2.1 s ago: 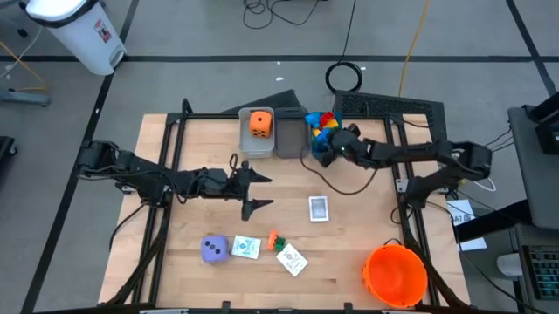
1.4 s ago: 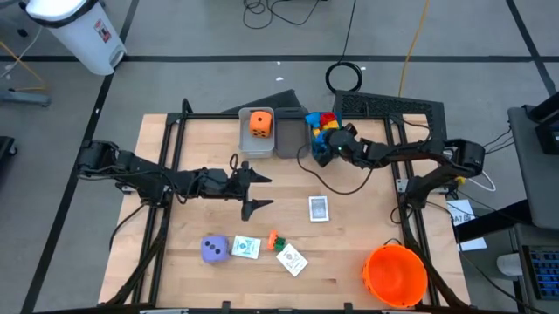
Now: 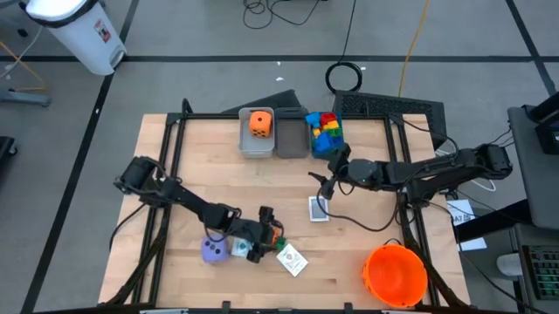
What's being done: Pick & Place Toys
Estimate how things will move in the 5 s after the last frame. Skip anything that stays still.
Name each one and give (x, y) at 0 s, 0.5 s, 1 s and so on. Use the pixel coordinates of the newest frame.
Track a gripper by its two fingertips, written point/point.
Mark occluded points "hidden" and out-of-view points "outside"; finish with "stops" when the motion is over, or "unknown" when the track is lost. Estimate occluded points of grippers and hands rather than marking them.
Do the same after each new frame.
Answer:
green toy block: (279, 243) (288, 229) (288, 229) (288, 229) (293, 227) (291, 185) (289, 188) (286, 190) (300, 174) (313, 159) (329, 138)
orange toy block: (274, 235) (276, 213) (277, 211) (259, 201) (257, 201) hidden hidden hidden hidden hidden hidden
robot's left gripper: (282, 229)/(277, 249) (279, 199)/(282, 218) (287, 213)/(284, 233) (290, 218)/(286, 236) (291, 222)/(289, 230) (288, 180)/(290, 189) (284, 183)/(286, 191) (284, 183)/(285, 192) (284, 185)/(286, 196) (279, 185)/(282, 197) (278, 179)/(281, 190)
robot's right gripper: (309, 172)/(316, 157) (308, 171)/(315, 156) (308, 171)/(315, 156) (308, 171)/(315, 156) (308, 171)/(315, 156) (307, 175)/(313, 161) (294, 191)/(296, 176) (285, 196)/(286, 183) (286, 193)/(286, 189) (295, 187)/(295, 183) (330, 134)/(334, 132)

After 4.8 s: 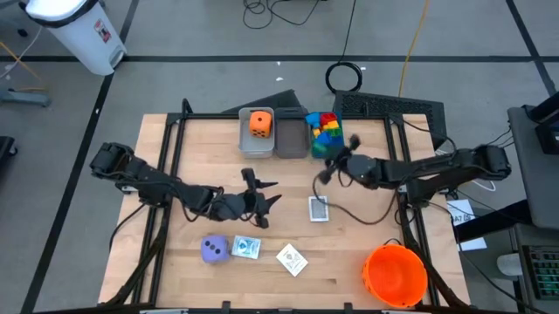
green toy block: (321, 149) (333, 134) (333, 136) (333, 137) (334, 137) (334, 137) (334, 137) (334, 137) (334, 137) (334, 137) hidden
orange toy block: hidden hidden hidden hidden (257, 201) (254, 204) (269, 197) (286, 190) (286, 191) (286, 192) (300, 167)
robot's left gripper: (278, 182)/(281, 194) (278, 176)/(282, 188) (279, 178)/(282, 190) (263, 185)/(266, 199) (254, 195)/(256, 211) (253, 196)/(255, 209) (273, 193)/(273, 201) (293, 183)/(295, 193) (293, 186)/(294, 196) (293, 186)/(294, 196) (277, 182)/(279, 197)
robot's right gripper: (315, 152)/(318, 149) (333, 127)/(336, 125) (329, 133)/(336, 129) (322, 139)/(331, 131) (319, 148)/(327, 138) (319, 148)/(326, 138) (314, 161)/(318, 149) (301, 188)/(302, 173) (278, 203)/(278, 184) (278, 203)/(277, 194) (286, 186)/(287, 178)

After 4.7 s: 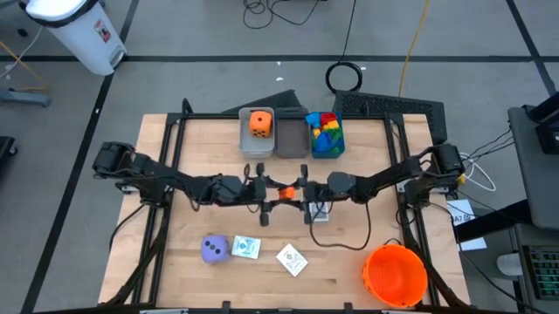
orange toy block: (286, 193) (309, 150) (323, 123) (319, 130) (316, 138) stops
gray-blue card box with white border: (319, 208) (319, 208) (319, 208) (319, 208) (319, 208) (319, 208) (323, 208) (331, 201) (331, 201) (329, 202) (322, 210)
robot's left gripper: (290, 186)/(292, 197) (276, 182)/(278, 197) (277, 176)/(280, 190) stops
robot's right gripper: (279, 202)/(278, 193) (299, 155)/(303, 148) (316, 125)/(321, 121) (310, 131)/(319, 122) (302, 146)/(309, 133) (303, 211)/(302, 193) (322, 232)/(320, 214) (320, 223)/(319, 206) (340, 190)/(343, 186) (338, 192)/(338, 192) (304, 200)/(305, 200)

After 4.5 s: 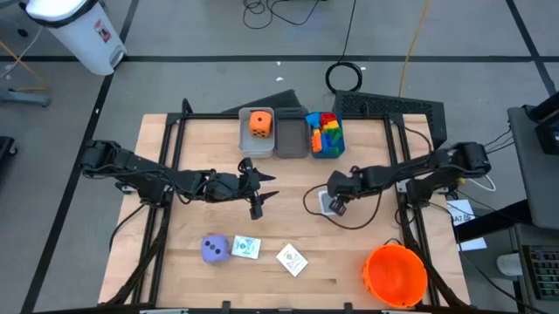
gray-blue card box with white border: (329, 202) (322, 210) (315, 215) (315, 213) (316, 211) (310, 198) (303, 184) (301, 182) hidden hidden hidden
robot's left gripper: (275, 177)/(279, 190) (275, 177)/(279, 190) (275, 178)/(278, 191) (275, 178)/(278, 191) (275, 178)/(278, 191) (285, 176)/(289, 187) (295, 179)/(299, 188) (294, 173)/(295, 177) (280, 126)/(282, 129) (288, 123)/(290, 128) (283, 121)/(290, 134)
robot's right gripper: (338, 192)/(338, 192) (304, 200)/(305, 200) (307, 229)/(303, 215) (318, 224)/(315, 203) (323, 219)/(322, 203) (307, 196)/(308, 179) (303, 190)/(306, 173) (301, 198)/(305, 175) (305, 187)/(314, 165) stops

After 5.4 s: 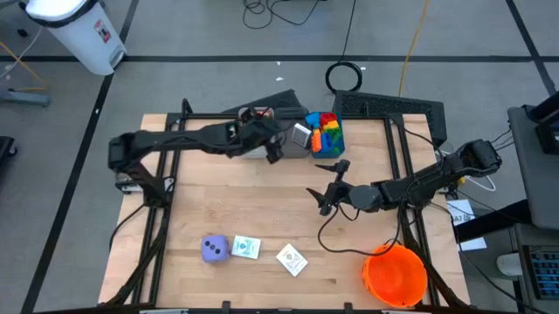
light blue card box: (246, 247) (246, 247) (246, 247) (245, 247) (261, 233) (275, 215) (267, 205) (272, 207) (280, 210) (290, 214) (299, 213)
robot's left gripper: (271, 121)/(281, 136) (286, 195)/(286, 213) (282, 248)/(275, 261) (250, 240)/(250, 244) (261, 228)/(261, 229) (279, 204)/(280, 208) (260, 209)/(259, 218) (293, 214)/(294, 219) (248, 190)/(249, 193) (264, 200)/(265, 200) (278, 204)/(279, 207)
robot's right gripper: (307, 188)/(315, 166) (306, 191)/(313, 169) (305, 190)/(313, 168) (305, 191)/(313, 169) (305, 191)/(313, 169) (304, 197)/(311, 174) (305, 197)/(311, 174) (305, 197)/(311, 174) (306, 198)/(312, 175) (303, 209)/(306, 187) (297, 219)/(299, 198)

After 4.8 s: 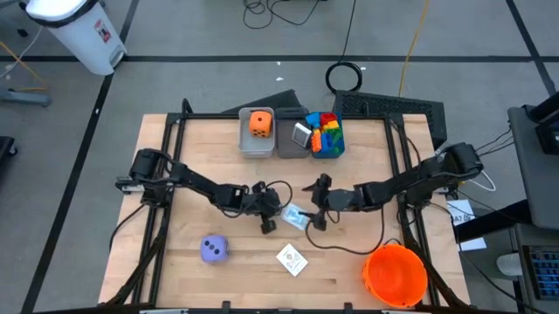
light blue card box: (296, 216) (303, 209) (310, 201) (315, 195) (315, 191) (314, 190) (314, 188) (313, 186) (313, 183) stops
robot's left gripper: (279, 208)/(279, 209) (278, 204)/(278, 207) (278, 204)/(279, 206) (278, 204)/(279, 206) (278, 204)/(279, 206) (290, 203)/(291, 205) (299, 196)/(303, 205) (301, 192)/(305, 204) (301, 197)/(304, 210) (306, 190)/(307, 202) (306, 185)/(307, 196)
robot's right gripper: (299, 211)/(302, 190) (304, 243)/(299, 222) (312, 223)/(312, 201) (312, 207)/(317, 187) (318, 205)/(322, 187) (317, 207)/(317, 191) (314, 199)/(316, 183) (316, 194)/(319, 179) (318, 182)/(325, 169) stops

